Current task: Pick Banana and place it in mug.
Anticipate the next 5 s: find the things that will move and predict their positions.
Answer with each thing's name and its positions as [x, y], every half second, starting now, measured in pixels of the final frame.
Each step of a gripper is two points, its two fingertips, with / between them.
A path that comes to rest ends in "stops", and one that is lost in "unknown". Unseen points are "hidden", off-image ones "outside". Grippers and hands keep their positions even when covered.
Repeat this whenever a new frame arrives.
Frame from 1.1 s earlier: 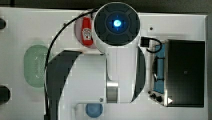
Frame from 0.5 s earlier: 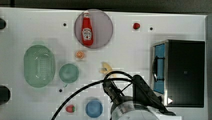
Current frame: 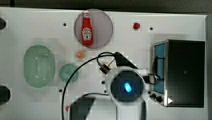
peeled yellow banana: [107, 70] hidden hidden hidden hidden [112, 68] [97, 66] [66, 74] hidden hidden hidden
gripper: [123, 84]/[107, 71] [118, 82]/[104, 77] [117, 74]/[104, 73] [116, 76]/[104, 75] [113, 71]/[107, 71] [119, 73]/[112, 72] [111, 73]/[102, 72] [67, 89]/[59, 88] [62, 87]/[56, 85] [73, 84]/[66, 80] [74, 81]/[61, 73]

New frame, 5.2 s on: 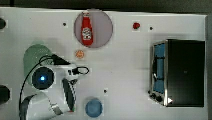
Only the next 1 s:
gripper: [72, 78]/[59, 70] [91, 75]/[78, 62] [127, 74]/[114, 54]

